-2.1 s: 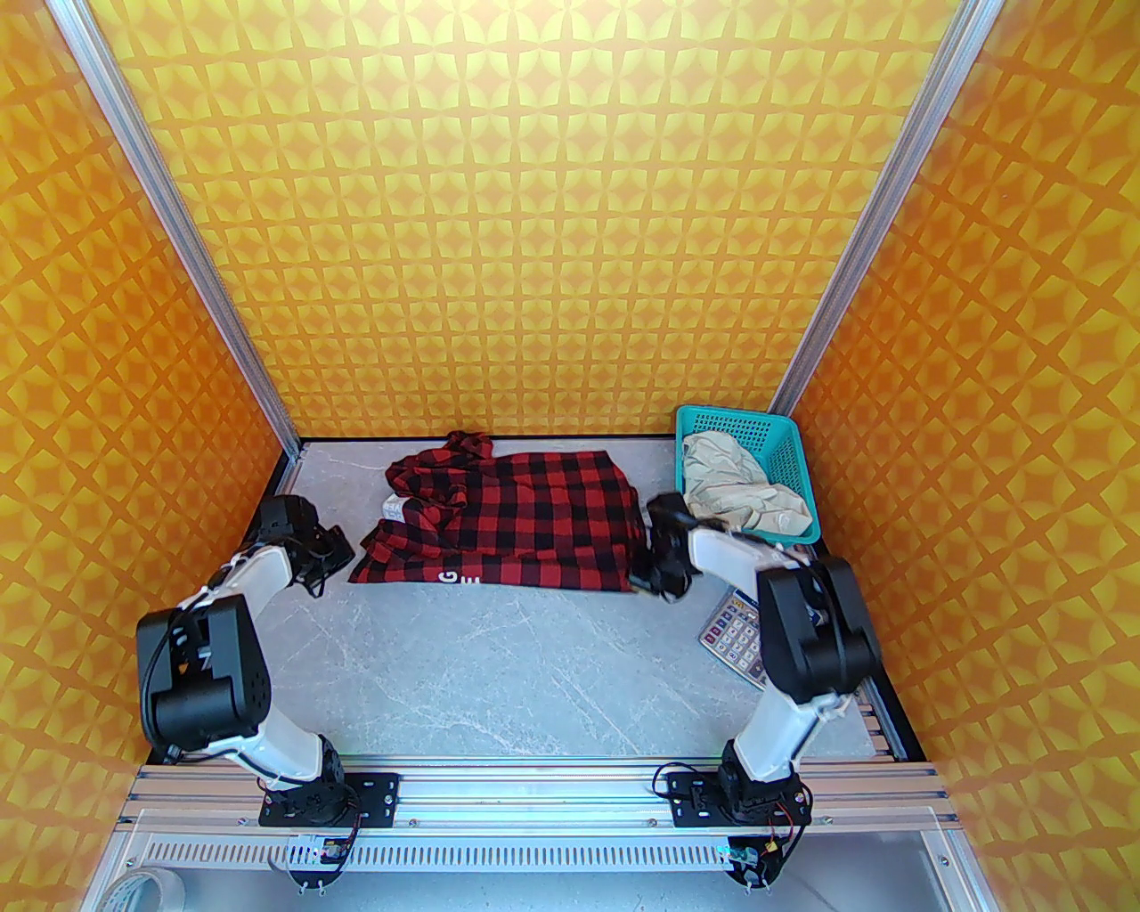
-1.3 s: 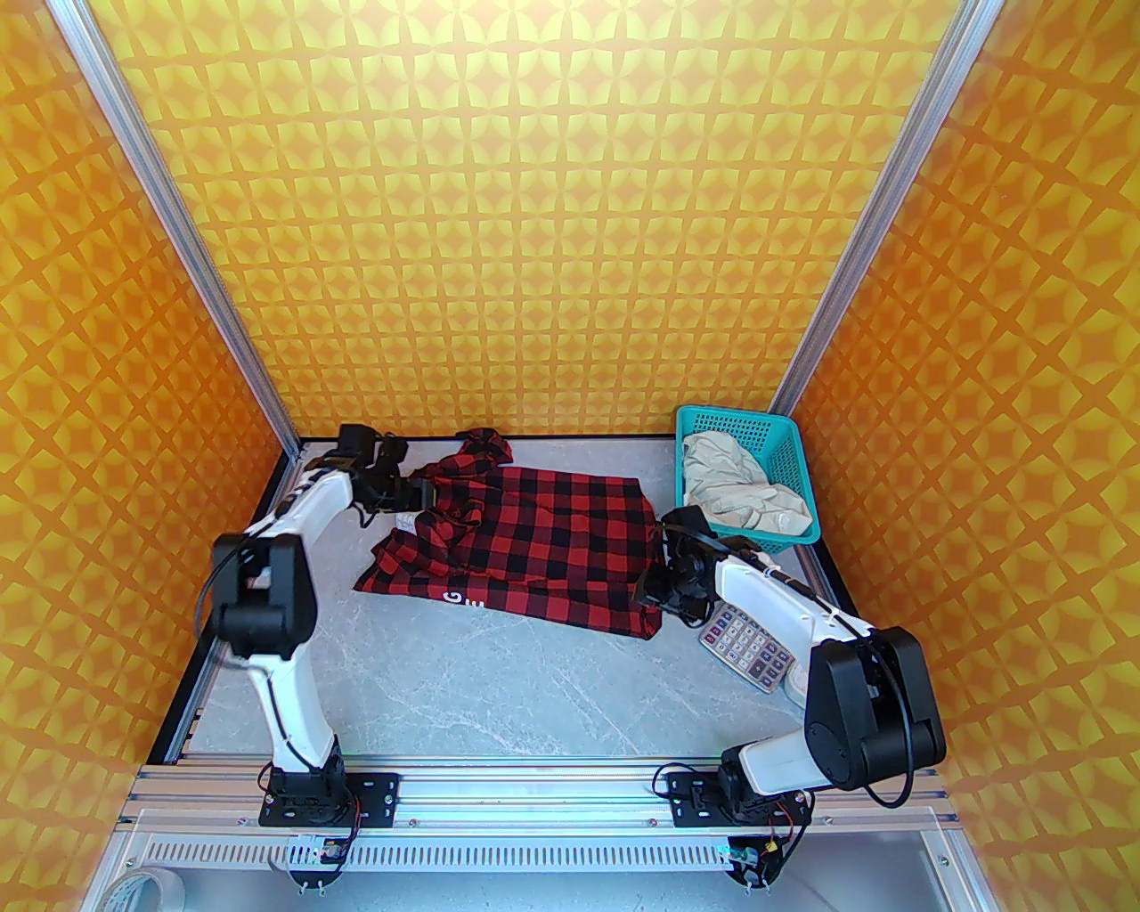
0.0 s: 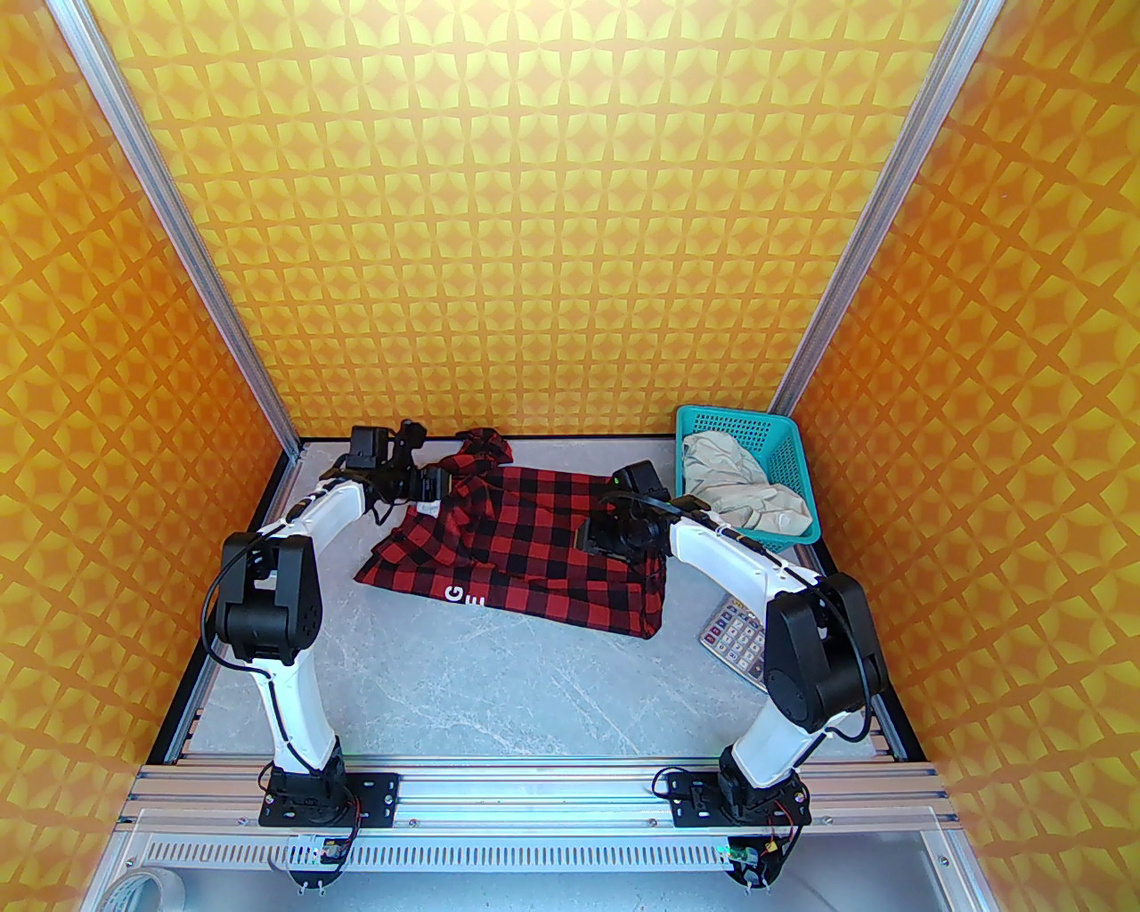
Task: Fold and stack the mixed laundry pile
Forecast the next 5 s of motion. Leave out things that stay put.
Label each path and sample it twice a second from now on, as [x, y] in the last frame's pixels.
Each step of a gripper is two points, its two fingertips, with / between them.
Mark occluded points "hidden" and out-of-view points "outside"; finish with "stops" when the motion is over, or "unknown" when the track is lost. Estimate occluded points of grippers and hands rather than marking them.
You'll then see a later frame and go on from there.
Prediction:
red and black plaid shirt: [520, 543] [520, 543] [520, 543] [510, 555] [501, 568] stops
left gripper: [447, 490]/[447, 483] [394, 536]/[395, 518] [392, 558]/[390, 549] [374, 587]/[372, 579] [356, 616]/[353, 609] [385, 577]/[383, 559] [406, 566]/[407, 546] [406, 585]/[407, 565] [406, 593]/[406, 576] [403, 613]/[403, 606] [402, 613]/[402, 606]
right gripper: [579, 549]/[582, 529] [645, 602]/[650, 584] [645, 616]/[647, 604] [644, 616]/[646, 606] [643, 616]/[645, 609] [603, 586]/[605, 568] [493, 560]/[493, 540] [445, 551]/[444, 535] [452, 534]/[452, 523] [449, 493]/[449, 486] [452, 473]/[452, 465]

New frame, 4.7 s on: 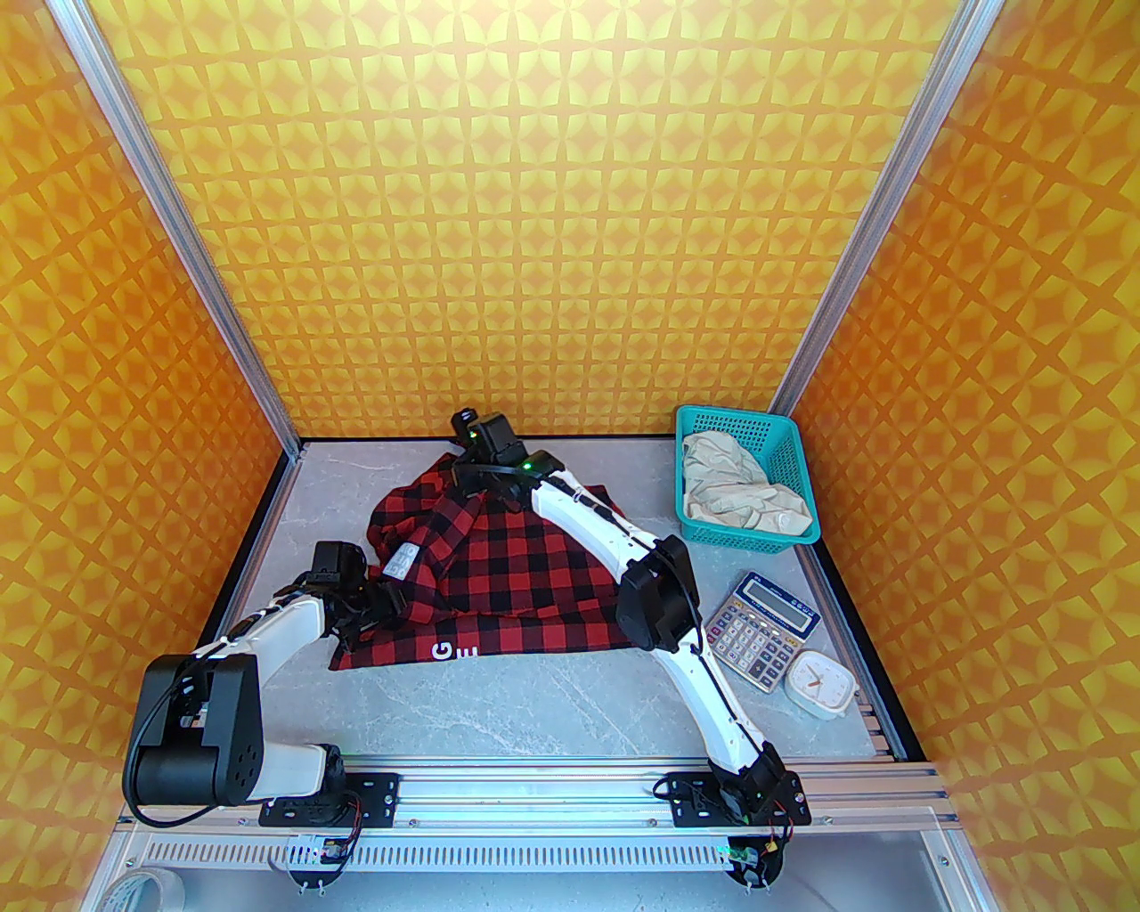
red and black plaid shirt: [499, 568] [499, 568] [499, 568] [499, 568] [499, 568] [496, 580] [497, 588] [497, 590] [494, 611] stops
left gripper: [403, 613]/[403, 606] [401, 613]/[401, 606] [401, 611]/[401, 600] [413, 604]/[412, 592] [426, 597]/[424, 584] [405, 613]/[403, 604] [402, 582]/[402, 572] [430, 568]/[428, 557] [431, 586]/[429, 576] [429, 539]/[429, 521] [431, 531]/[429, 516]
right gripper: [454, 483]/[454, 476] [451, 467]/[451, 458] [474, 458]/[474, 438] [529, 527]/[530, 512] [584, 597]/[586, 586] [592, 617]/[593, 608] [593, 596]/[595, 587] [580, 577]/[582, 568] [584, 601]/[586, 592] [585, 548]/[586, 533] [594, 541]/[596, 528]

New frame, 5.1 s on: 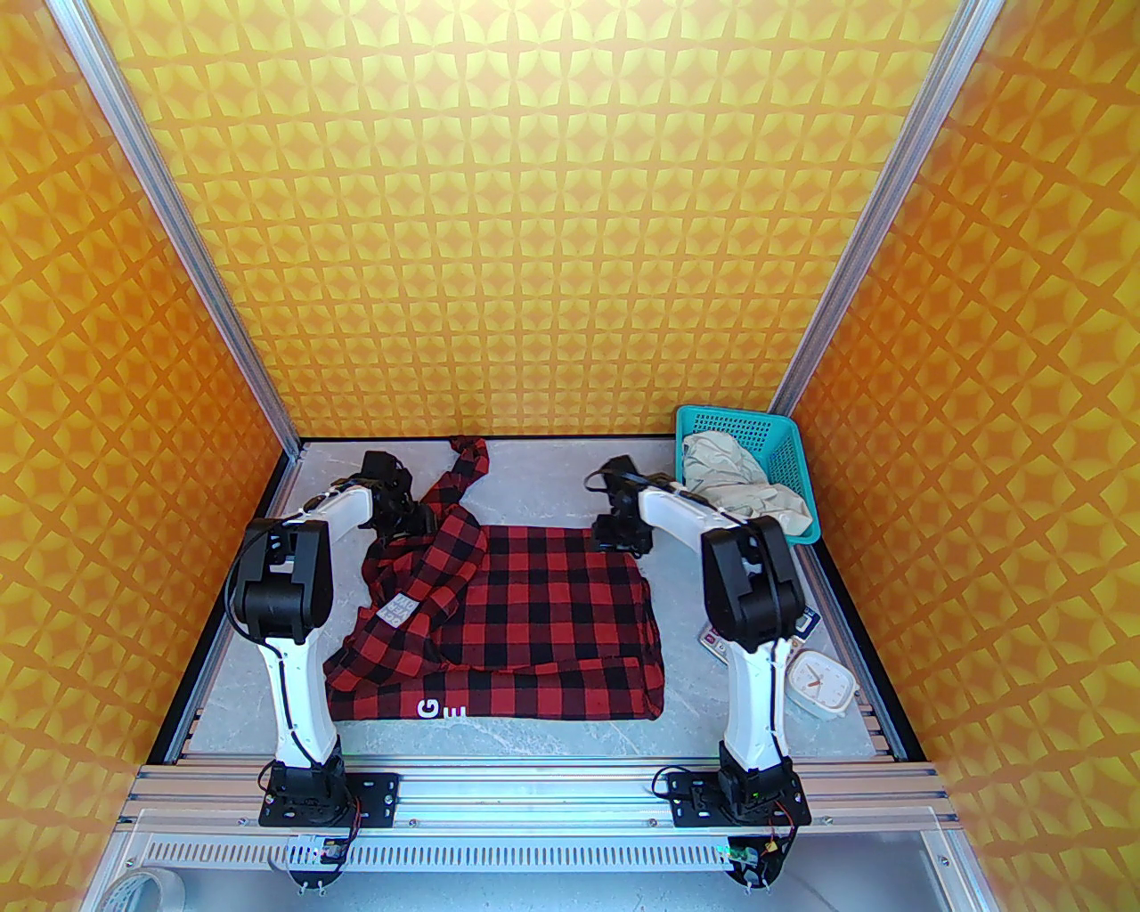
left gripper: [431, 533]/[429, 518] [417, 529]/[415, 522] [415, 529]/[413, 522] [414, 529]/[412, 522] [422, 515]/[421, 502] [450, 518]/[451, 505] [486, 556]/[489, 544] [521, 610]/[525, 599] [556, 664]/[561, 654] [474, 606]/[474, 595] [454, 618]/[454, 609]
right gripper: [597, 543]/[598, 531] [604, 543]/[606, 536] [605, 529]/[607, 518] [607, 514]/[609, 501] [597, 520]/[599, 507] [593, 527]/[595, 516] [594, 544]/[595, 532] [594, 570]/[596, 553] [595, 595]/[597, 575] [541, 611]/[543, 593] [547, 606]/[547, 597]

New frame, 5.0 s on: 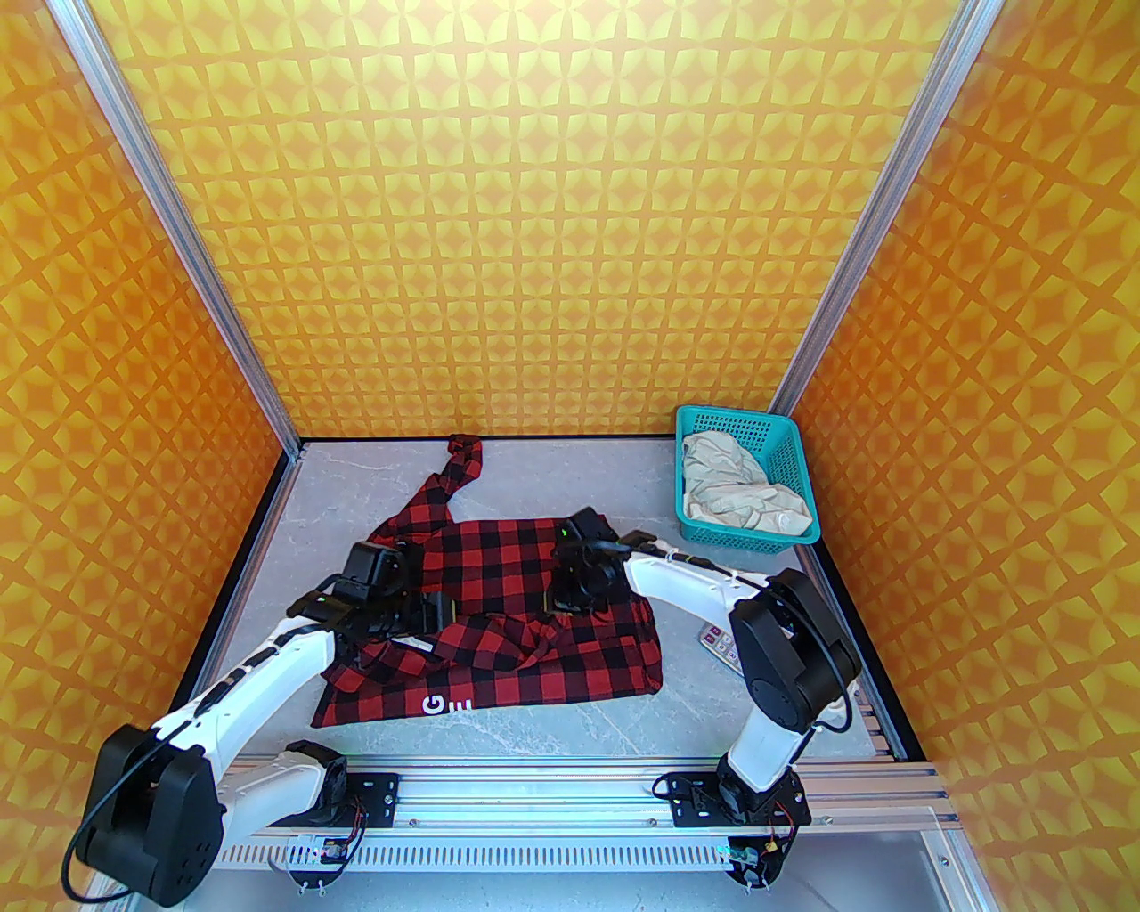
left gripper: [454, 618]/[454, 609] [433, 618]/[433, 609] [424, 639]/[422, 631] [423, 639]/[421, 630] [422, 638]/[420, 629] [422, 636]/[420, 627] [422, 636]/[420, 627] [422, 636]/[420, 627] [422, 633]/[420, 624] [423, 634]/[421, 625] [426, 648]/[424, 638]
right gripper: [547, 606]/[547, 597] [574, 593]/[574, 584] [597, 656]/[597, 639] [597, 655]/[597, 642] [597, 654]/[597, 645] [591, 639]/[593, 629] [595, 672]/[597, 657] [593, 670]/[595, 657] [592, 652]/[593, 643] [595, 634]/[595, 624] [609, 661]/[609, 648]

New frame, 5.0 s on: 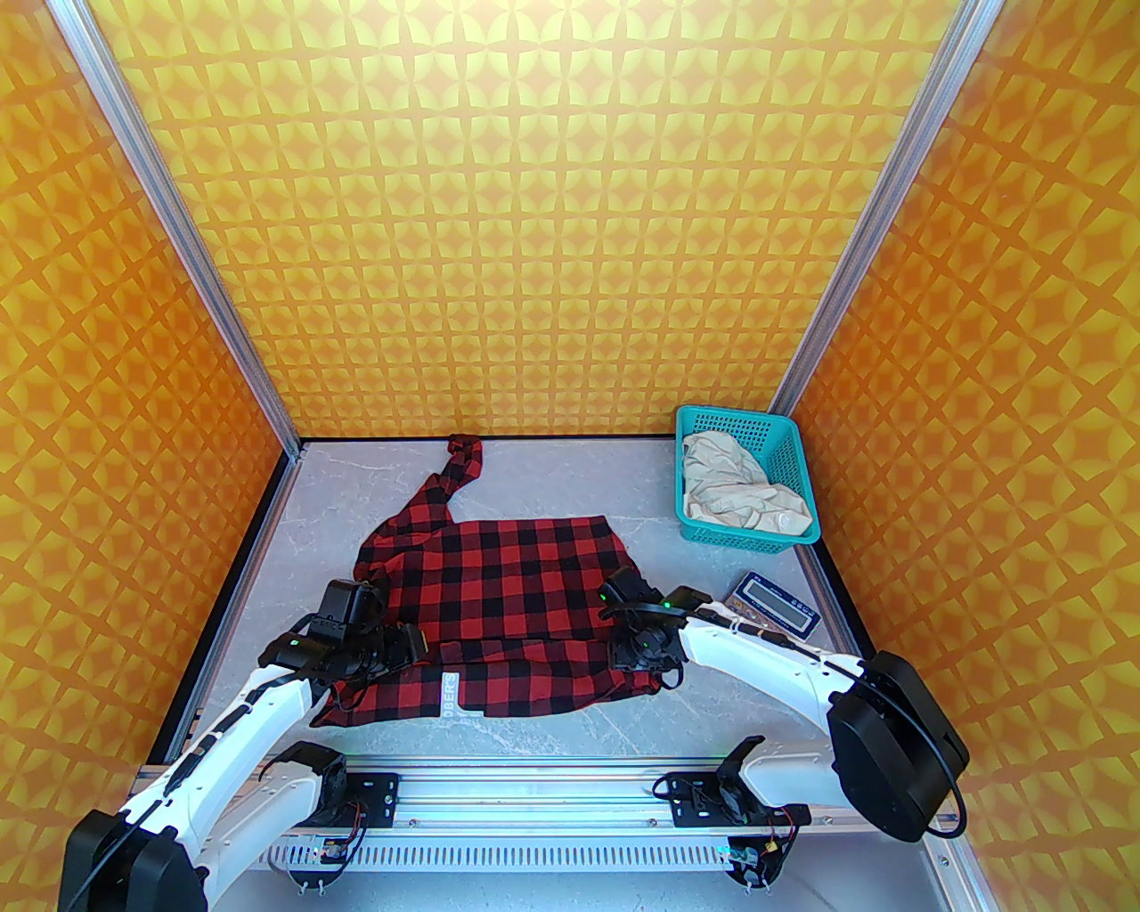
left gripper: [426, 648]/[424, 638] [452, 663]/[452, 639] [461, 670]/[461, 648] [458, 639]/[458, 631] [458, 663]/[458, 652] [456, 657]/[454, 639] [445, 599]/[444, 580] [427, 532]/[426, 515] [418, 508]/[417, 492] [408, 484]/[408, 469] [406, 489]/[407, 476]
right gripper: [609, 661]/[609, 648] [609, 661]/[609, 641] [606, 652]/[606, 643] [607, 629]/[607, 620] [609, 639]/[609, 631] [597, 654]/[597, 638] [584, 606]/[585, 590] [567, 545]/[569, 531] [574, 531]/[576, 518] [581, 518]/[583, 505] [582, 512]/[584, 502]

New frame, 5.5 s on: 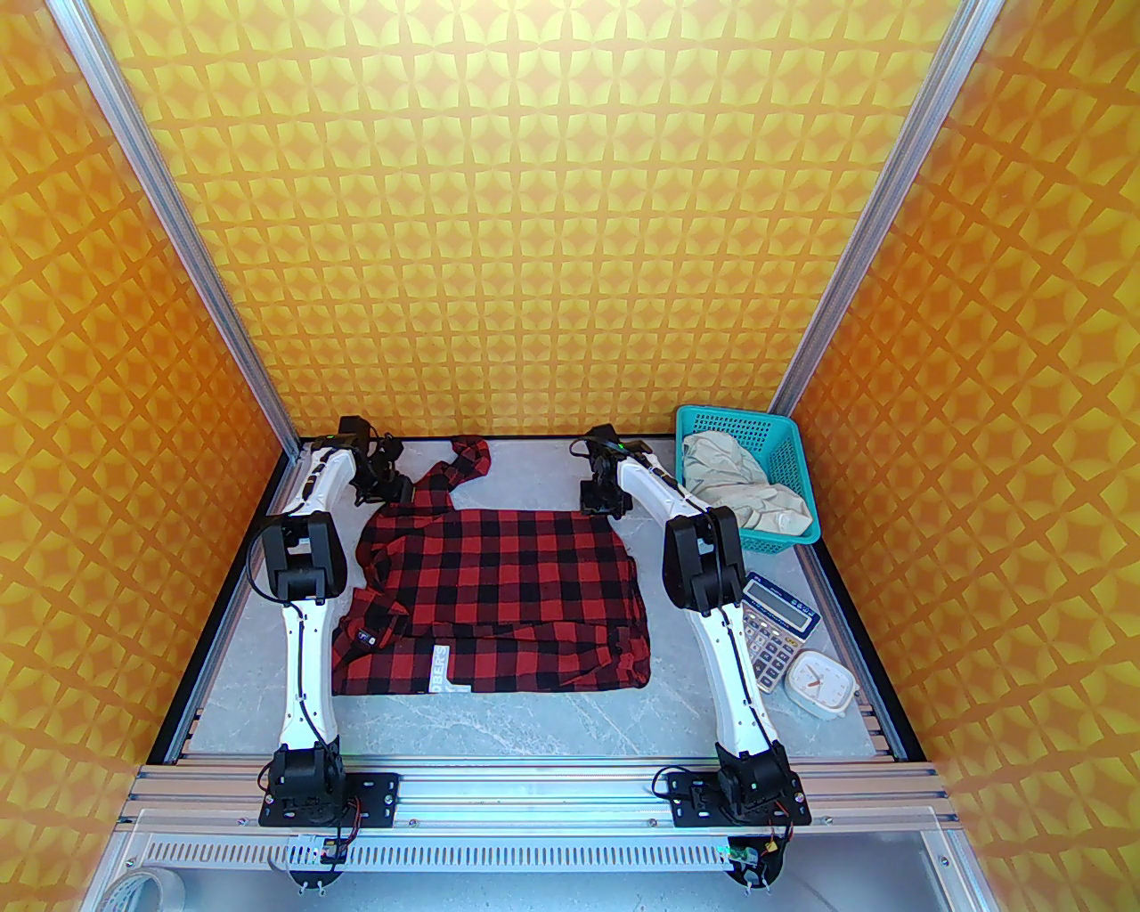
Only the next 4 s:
left gripper: [406, 501]/[408, 490] [408, 497]/[408, 490] [400, 497]/[400, 489] [392, 497]/[392, 489] [385, 497]/[385, 488] [383, 527]/[383, 518] [394, 535]/[394, 523] [405, 544]/[405, 527] [413, 561]/[412, 544]
right gripper: [582, 509]/[584, 502] [582, 509]/[584, 502] [588, 510]/[589, 503] [593, 511]/[594, 503] [598, 511]/[598, 504] [607, 542]/[607, 534] [606, 554]/[609, 544] [604, 567]/[610, 554] [605, 579]/[612, 564]

